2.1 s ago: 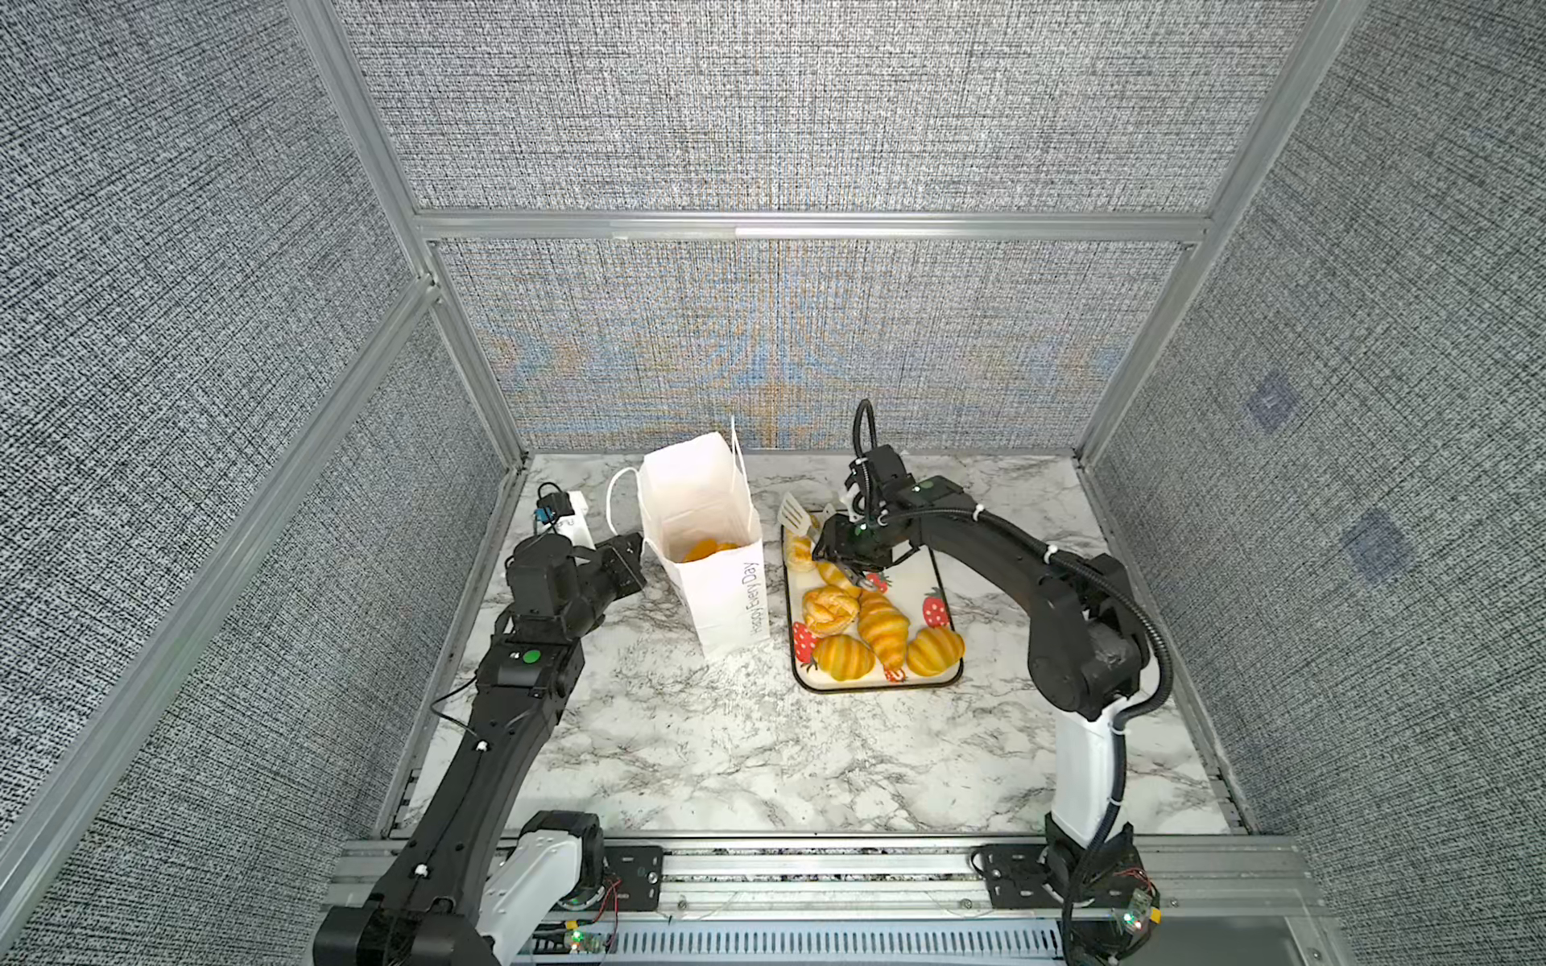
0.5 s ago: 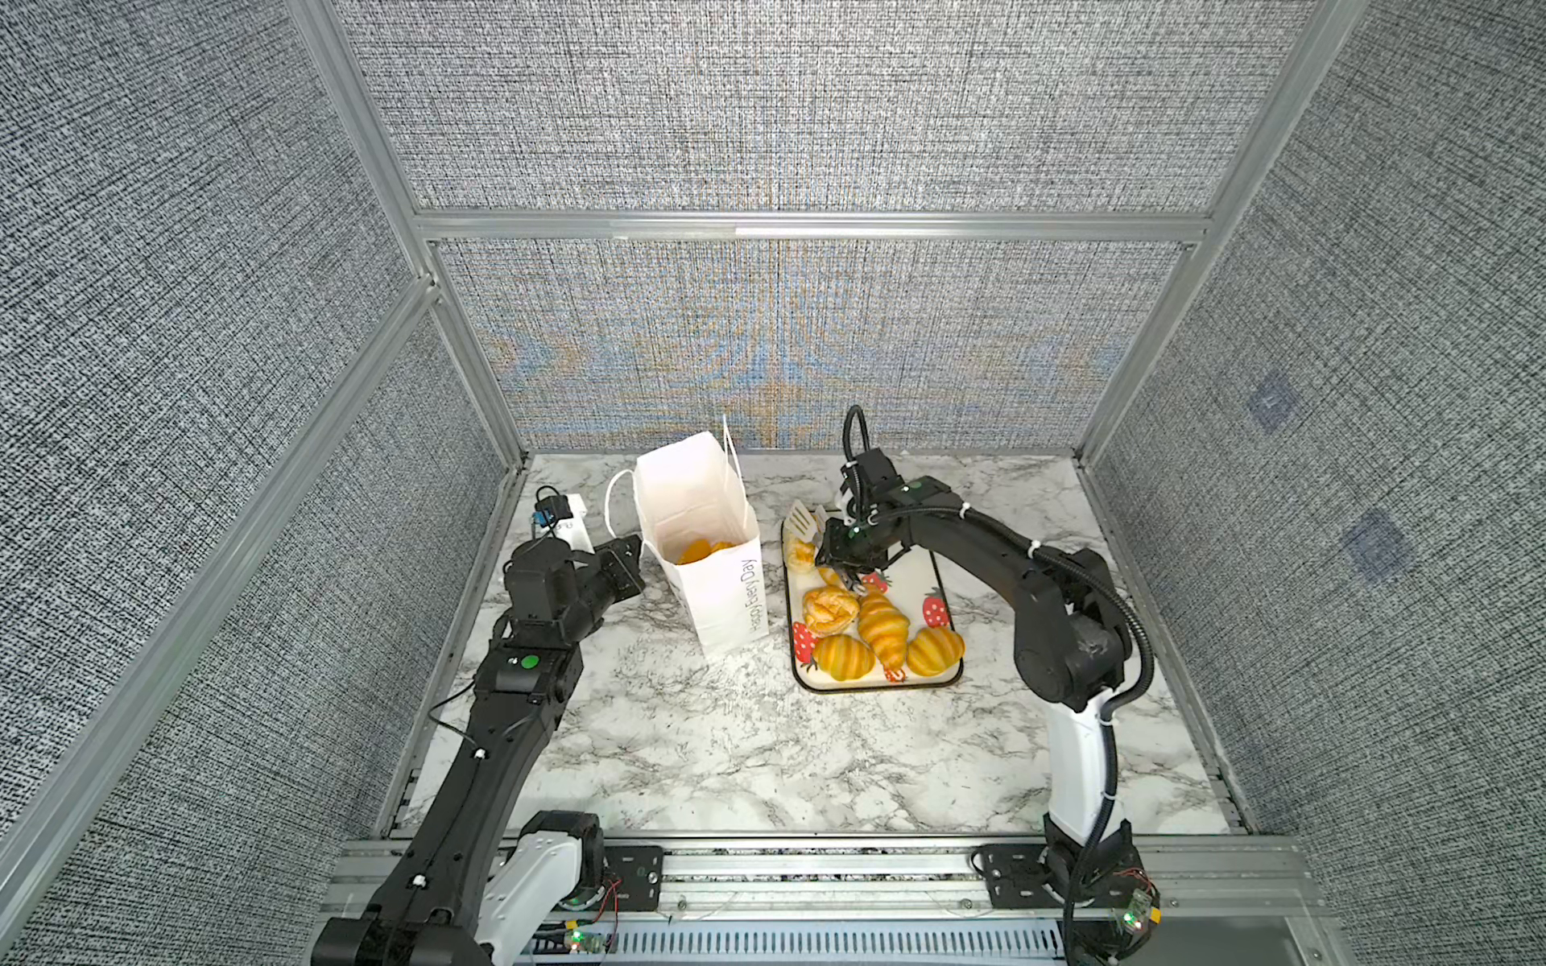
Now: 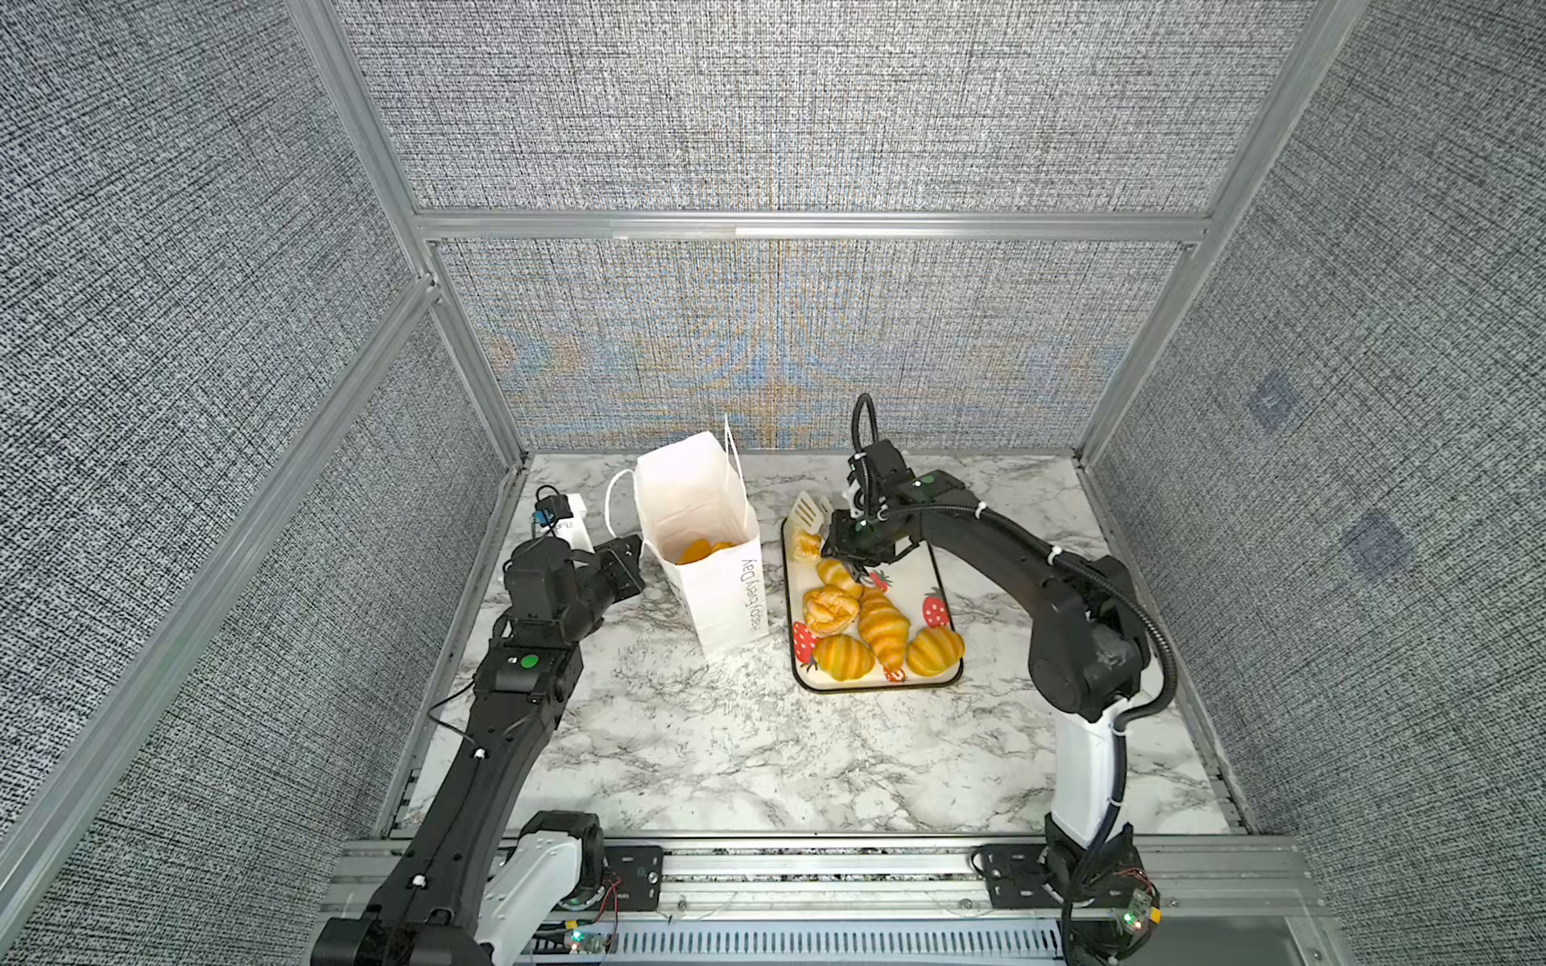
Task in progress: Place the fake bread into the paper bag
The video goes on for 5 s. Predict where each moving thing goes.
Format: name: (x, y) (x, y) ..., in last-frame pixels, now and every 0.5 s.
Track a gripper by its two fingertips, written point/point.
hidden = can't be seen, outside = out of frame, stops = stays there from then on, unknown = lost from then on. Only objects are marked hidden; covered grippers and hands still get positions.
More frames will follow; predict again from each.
pale yellow pastry: (807, 536) (814, 507) (821, 469) (802, 442) (775, 432) (730, 442) (691, 483) (700, 500) (698, 524) (686, 551) (691, 555)
white-tipped tongs: (829, 534) (841, 507) (858, 476) (846, 456) (829, 452) (788, 464) (746, 497) (749, 511) (751, 519) (754, 510) (765, 483)
right gripper: (824, 548)/(838, 534) (833, 524)/(850, 510) (848, 497)/(865, 483) (838, 485)/(858, 471) (819, 485)/(841, 471) (785, 497)/(807, 483) (744, 529)/(763, 514) (744, 538)/(763, 522) (743, 545)/(765, 525) (744, 540)/(771, 514) (756, 515)/(786, 494)

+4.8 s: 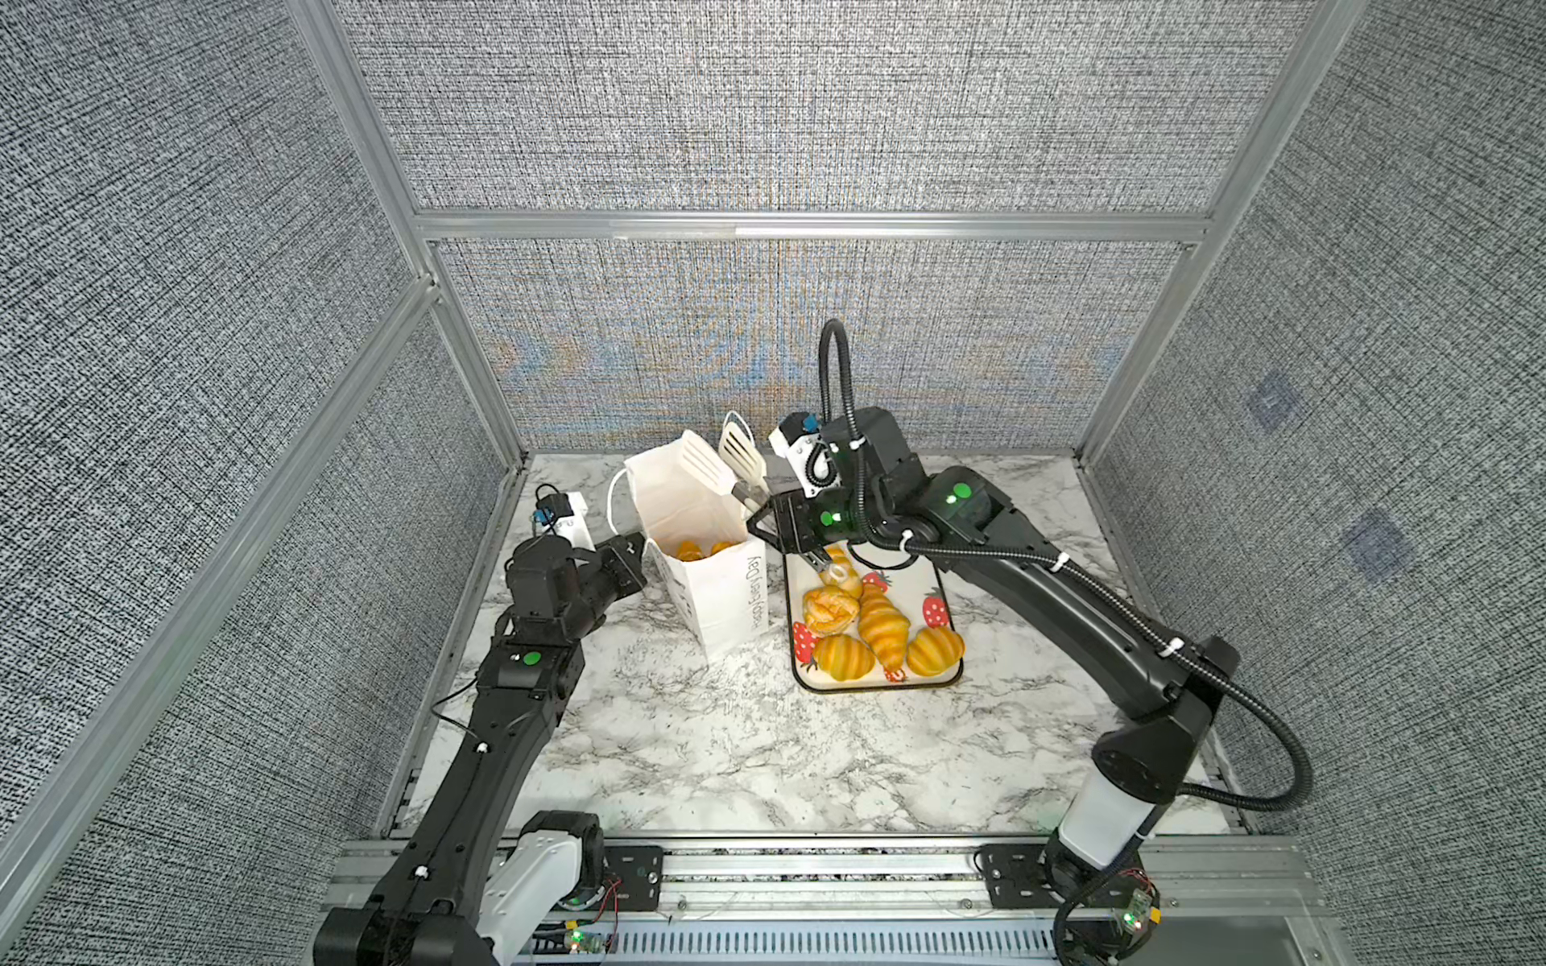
white-tipped tongs: (758, 493) (782, 466) (848, 457) (892, 464) (894, 503) (881, 535) (867, 559) (854, 572) stops
right gripper: (749, 524)/(778, 500) (772, 499)/(804, 483) (833, 491)/(865, 477) (877, 497)/(907, 484) (880, 531)/(909, 517) (871, 557)/(898, 538) (859, 577)/(884, 558) (850, 591)/(872, 570) stops

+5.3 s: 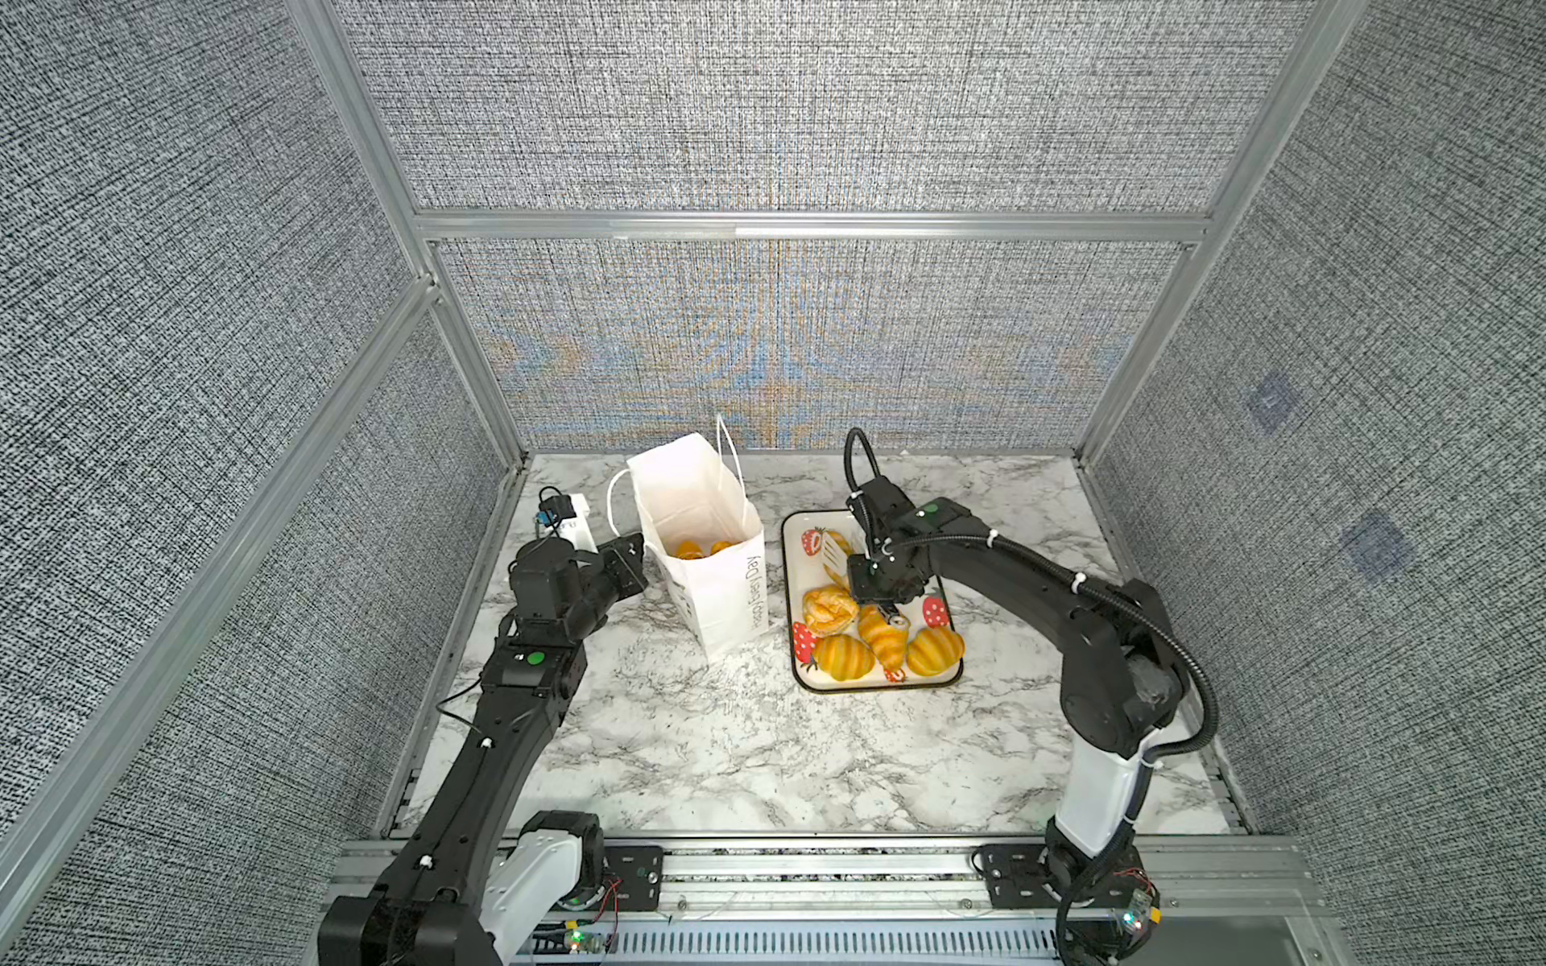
long striped bread roll: (843, 560) (849, 528) (850, 488) (841, 461) (807, 444) (766, 444) (710, 464) (688, 485) (688, 500) (700, 506) (686, 526)
white-tipped tongs: (853, 572) (864, 546) (874, 512) (872, 493) (848, 490) (814, 490) (763, 507) (742, 524) (742, 534) stops
right gripper: (850, 587)/(867, 570) (859, 561)/(876, 547) (870, 531)/(886, 519) (865, 522)/(886, 510) (843, 524)/(865, 512) (809, 529)/(833, 517) (766, 543)/(788, 531) (749, 560)/(771, 546) (746, 570)/(768, 555) stops

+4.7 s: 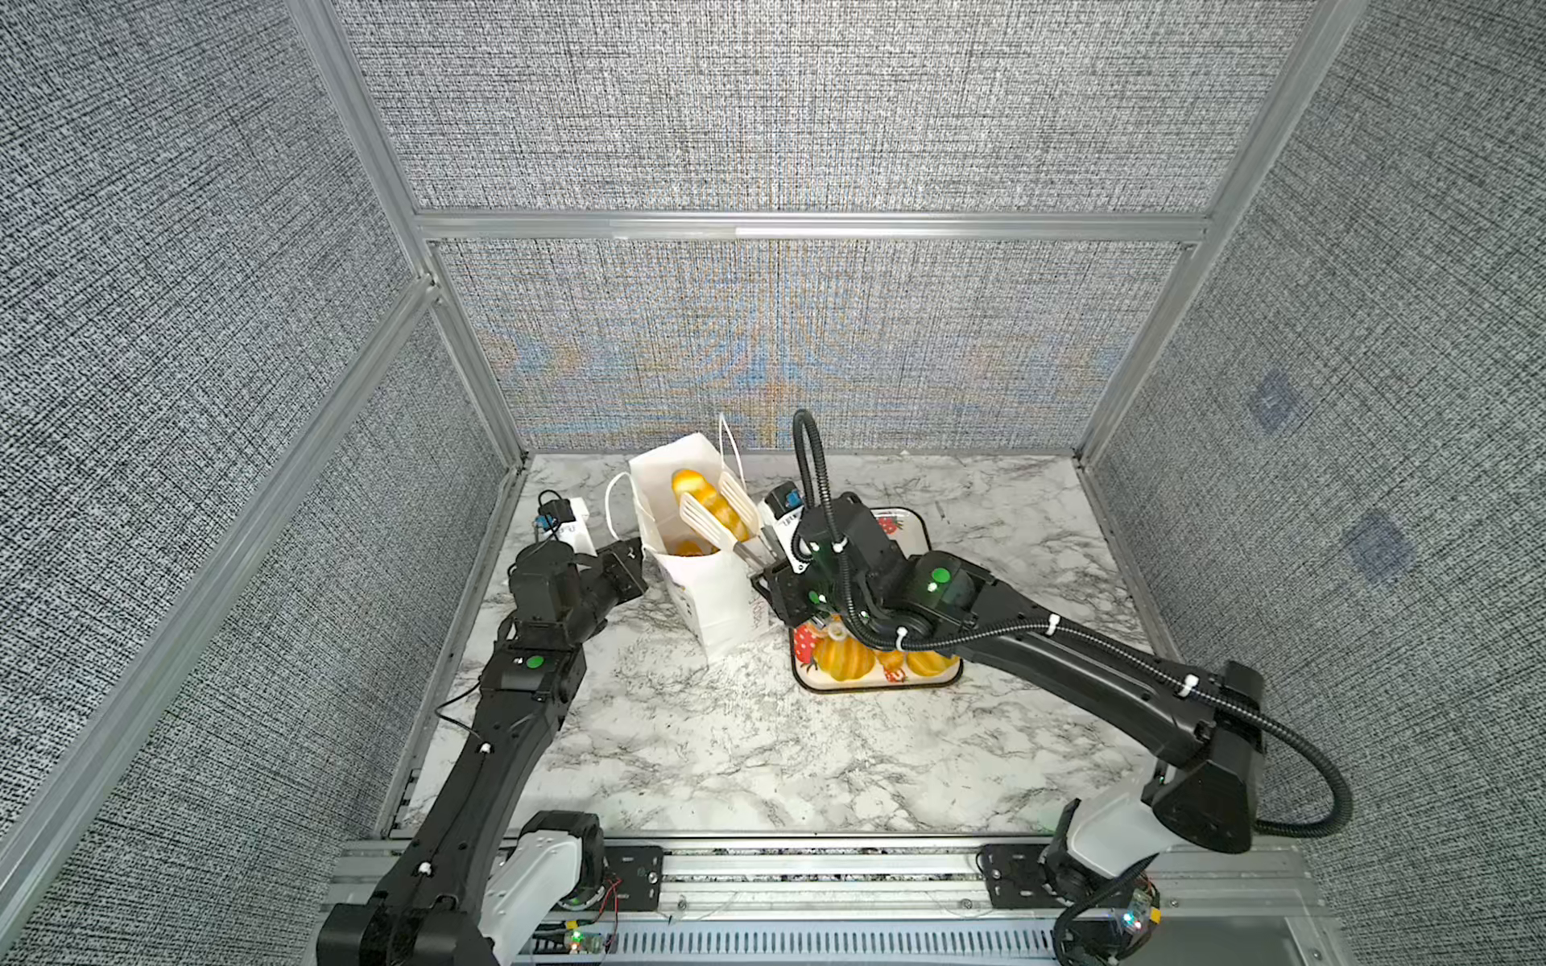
long striped bread roll: (705, 505) (674, 541) (683, 550) stops
white-tipped tongs: (749, 541) (749, 536) (778, 517) (815, 511) (856, 524) (873, 554) (870, 595) (865, 622) (859, 627) stops
right gripper: (751, 580)/(775, 563) (749, 575)/(780, 555) (776, 559)/(810, 542) (811, 553)/(845, 538) (846, 562)/(879, 546) (864, 585)/(896, 567) (864, 618)/(894, 597) (861, 640)/(888, 618) (854, 642)/(881, 621) stops

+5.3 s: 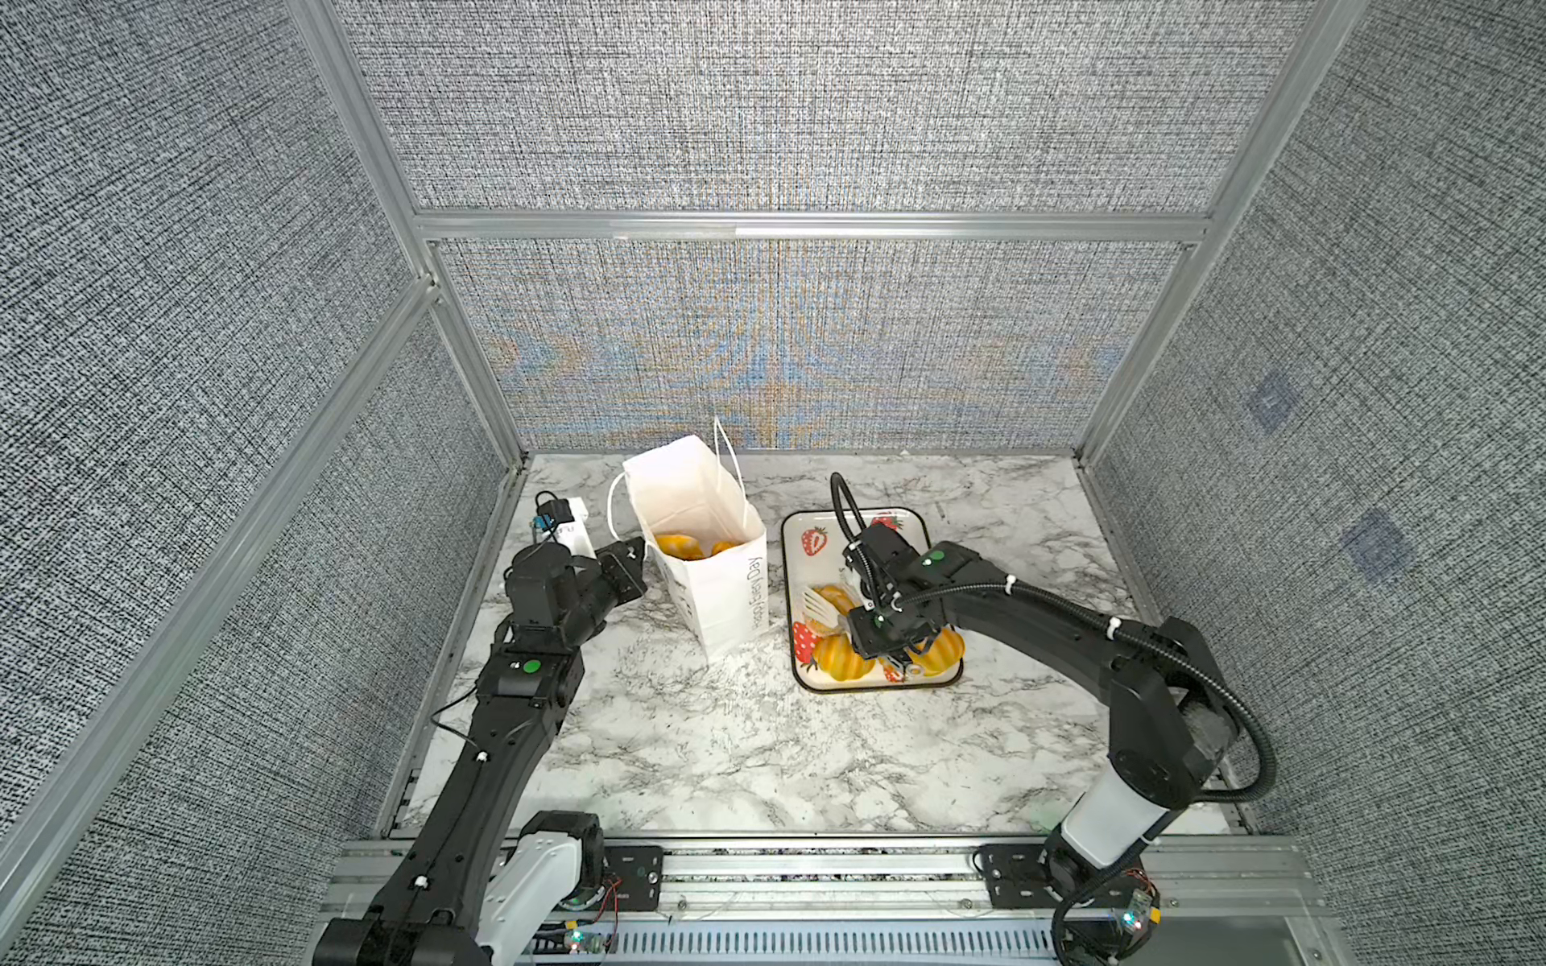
round knotted bun: (829, 606) (831, 586) (839, 541) (840, 488) (810, 467) (754, 475) (724, 489) (710, 497) (713, 507) (691, 541) (686, 541)
white-tipped tongs: (853, 623) (859, 603) (872, 562) (884, 518) (862, 502) (808, 507) (775, 517) (761, 524) (756, 531) (751, 531) (763, 514)
right gripper: (850, 638)/(872, 618) (859, 618)/(878, 600) (870, 583)/(891, 566) (877, 549)/(903, 533) (857, 540)/(885, 526) (811, 548)/(836, 533) (780, 557)/(805, 540) (761, 560)/(788, 543) (754, 568)/(780, 548) (749, 570)/(780, 546) (761, 558)/(792, 536)

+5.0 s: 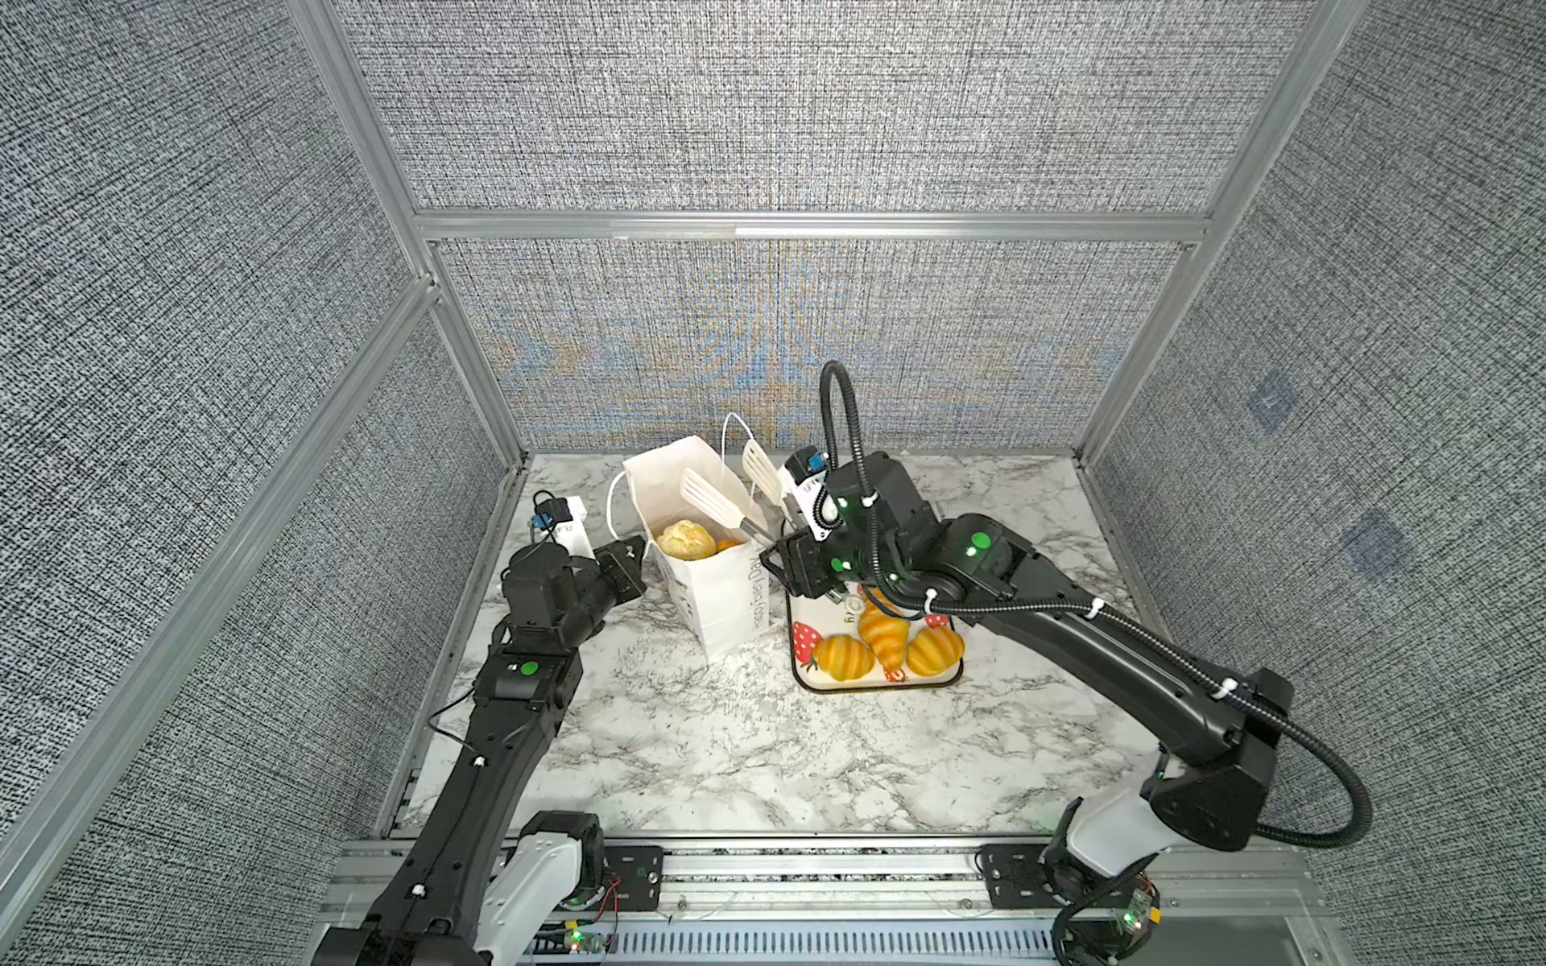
white-tipped tongs: (763, 514) (809, 502) (835, 543) (862, 583) (868, 620) (862, 654) stops
right gripper: (761, 558)/(792, 536) (800, 546)/(836, 529) (826, 580)/(861, 561) (852, 614)/(886, 593) (861, 645)/(893, 622) (860, 674)/(886, 647) (860, 677)/(886, 650) (857, 679)/(884, 653) (854, 681)/(880, 655) stops

